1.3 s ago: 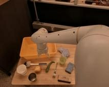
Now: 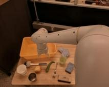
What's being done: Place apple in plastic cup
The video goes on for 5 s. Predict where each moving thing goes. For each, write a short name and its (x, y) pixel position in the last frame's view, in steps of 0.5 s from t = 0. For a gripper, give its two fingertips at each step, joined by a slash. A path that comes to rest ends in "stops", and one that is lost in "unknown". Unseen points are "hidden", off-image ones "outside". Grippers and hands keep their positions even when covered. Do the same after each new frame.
yellow-red apple: (38, 69) (38, 69) (38, 69) (38, 69) (38, 69) (38, 69) (39, 69) (39, 69) (38, 68) (40, 59) (47, 52)
robot's right gripper: (38, 57)/(49, 56) (38, 57)/(49, 56) (38, 57)/(49, 56) (34, 62)/(45, 60) (34, 65)/(45, 63) (33, 67)/(43, 65) (33, 68)/(43, 66) (35, 69)/(40, 67) (37, 66)/(38, 66) (38, 58)/(39, 58) (47, 47)/(48, 47)

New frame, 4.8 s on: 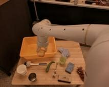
yellow-red apple: (41, 53) (55, 50) (59, 50) (60, 51) (61, 53) (62, 55) (63, 56) (63, 57) (64, 58) (64, 58) (65, 58)
robot's right gripper: (42, 51)/(43, 51) (56, 46)/(57, 46) (61, 47)/(62, 47) (62, 47)/(63, 47) (64, 49)/(65, 49) (65, 53)/(66, 53) (66, 54)/(67, 54) (66, 55)/(66, 55) (65, 56)/(66, 56) (61, 55)/(69, 57) (60, 54)/(71, 57)

